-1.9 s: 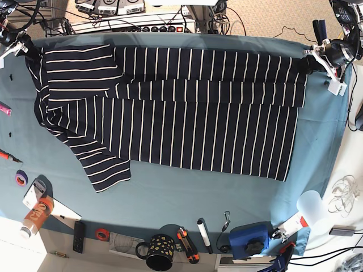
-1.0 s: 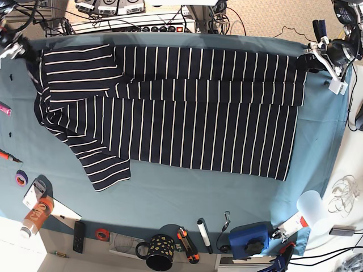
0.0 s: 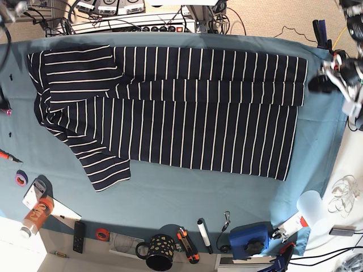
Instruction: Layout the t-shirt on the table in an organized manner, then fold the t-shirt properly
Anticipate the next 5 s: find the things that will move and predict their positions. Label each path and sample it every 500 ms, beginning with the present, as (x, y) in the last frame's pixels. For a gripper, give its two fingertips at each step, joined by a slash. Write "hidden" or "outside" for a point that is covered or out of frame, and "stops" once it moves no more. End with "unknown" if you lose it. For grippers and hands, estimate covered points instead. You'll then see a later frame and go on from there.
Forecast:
robot's left gripper: (323, 95)/(312, 94) (323, 104)/(313, 102) (324, 104)/(313, 103) (324, 104)/(313, 103) (324, 106)/(313, 104) (323, 106)/(313, 105) stops
robot's right gripper: (12, 107)/(8, 105) (58, 146)/(51, 147) (66, 131)/(66, 131) (81, 124)/(80, 124) (80, 122)/(73, 127) (76, 135)/(67, 138) (83, 130)/(82, 130) (101, 113)/(101, 114) (101, 123)/(93, 130) (81, 119)/(73, 119) (104, 127)/(97, 127)

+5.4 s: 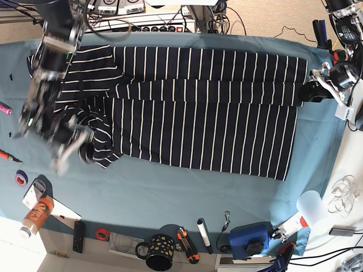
navy white-striped t-shirt: (172, 107) (172, 107) (172, 107) (173, 107) (173, 107) (171, 110) (160, 120) stops
robot's right gripper: (94, 148)/(94, 148) (76, 190)/(76, 190) (82, 160)/(72, 159) (99, 147)/(91, 144) (116, 144)/(115, 144) (93, 189)/(92, 189) (65, 195)/(64, 195) (115, 165)/(110, 167) (138, 166)/(134, 169) (118, 189)/(107, 196) (121, 160)/(111, 167)

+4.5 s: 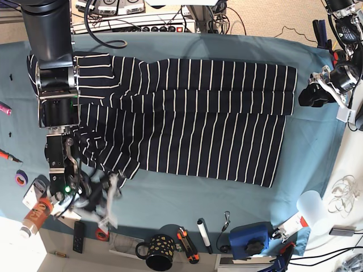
navy white-striped t-shirt: (161, 118) (161, 118) (161, 118) (161, 118) (159, 120) (159, 119) (159, 119) (159, 119) (159, 119) (163, 124) (167, 130)
robot's left gripper: (313, 108)/(303, 107) (313, 107)/(303, 107) (313, 108)/(303, 107) (313, 108)/(303, 107) (313, 108)/(303, 107) (315, 123)/(305, 122) (291, 177)/(278, 174) (285, 182)/(274, 181) (266, 180)/(255, 178) (278, 184)/(278, 184) (286, 192)/(286, 192)
robot's right gripper: (118, 185)/(106, 193) (121, 158)/(111, 166) (123, 155)/(113, 162) (121, 155)/(120, 156) (110, 195)/(109, 196) (67, 193)/(66, 194) (59, 178)/(58, 178) (61, 176)/(60, 177) (65, 175)/(64, 175) (58, 193)/(57, 193) (55, 196)/(54, 196)

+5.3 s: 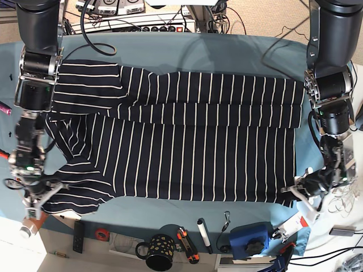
navy white-striped t-shirt: (167, 136) (164, 126) (163, 122) (163, 112) (163, 110) (162, 109) (162, 107) (163, 105) stops
robot's left gripper: (288, 199)/(288, 199) (281, 182)/(280, 182) (282, 176)/(282, 176) (283, 146)/(283, 146) (283, 131)/(282, 131) (289, 136)/(289, 136) (289, 125)/(289, 125) (290, 122)/(290, 122) (293, 120)/(292, 120) (301, 117)/(287, 114) (293, 110)/(282, 111)
robot's right gripper: (46, 195)/(45, 194) (52, 174)/(52, 174) (53, 168)/(52, 168) (45, 149)/(44, 149) (49, 139)/(48, 139) (45, 149)/(44, 149) (38, 135)/(37, 134) (43, 102)/(42, 102) (45, 103)/(44, 103) (56, 100)/(47, 101) (56, 102)/(47, 103)

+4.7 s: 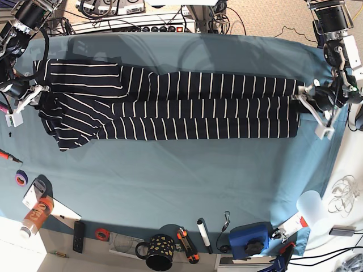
navy white-striped t-shirt: (163, 104) (163, 104) (162, 105) (174, 107) (170, 107) (156, 105) (150, 105) (147, 104) (143, 104) stops
robot's left gripper: (307, 113)/(293, 112) (292, 110)/(281, 111) (280, 115)/(279, 115) (309, 124)/(307, 124) (280, 118)/(277, 117) (228, 121)/(225, 119) (180, 117)/(177, 116) (166, 114)/(164, 112) (151, 116)/(144, 109) (147, 130)/(134, 118) (210, 135)/(195, 126)
robot's right gripper: (56, 101)/(48, 102) (56, 102)/(47, 103) (56, 103)/(47, 104) (56, 103)/(47, 104) (55, 106)/(47, 107) (60, 106)/(52, 106) (70, 103)/(61, 103) (69, 103)/(61, 103) (69, 104)/(60, 104) (68, 105)/(60, 105) (63, 110)/(54, 110)

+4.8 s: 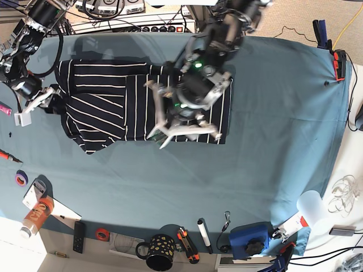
navy white-striped t-shirt: (142, 104) (142, 104) (142, 104) (142, 104) (142, 104) (142, 104) (142, 104) (143, 104) (129, 104) (112, 104) (95, 103)
robot's left gripper: (179, 139)/(164, 128) (225, 126)/(211, 118) (225, 124)/(211, 116) (223, 124)/(209, 116) (223, 124)/(209, 116) (223, 124)/(208, 116) (222, 124)/(208, 116) (222, 124)/(208, 116) (221, 126)/(207, 118) (214, 123)/(205, 118) (207, 123)/(207, 123)
robot's right gripper: (68, 107)/(59, 107) (55, 114)/(47, 115) (55, 109)/(45, 110) (59, 104)/(47, 104) (69, 109)/(64, 105) (72, 103)/(64, 100) (68, 102)/(58, 99) (93, 105)/(83, 103) (104, 107)/(94, 104) (82, 101)/(80, 101) (48, 104)/(47, 104)

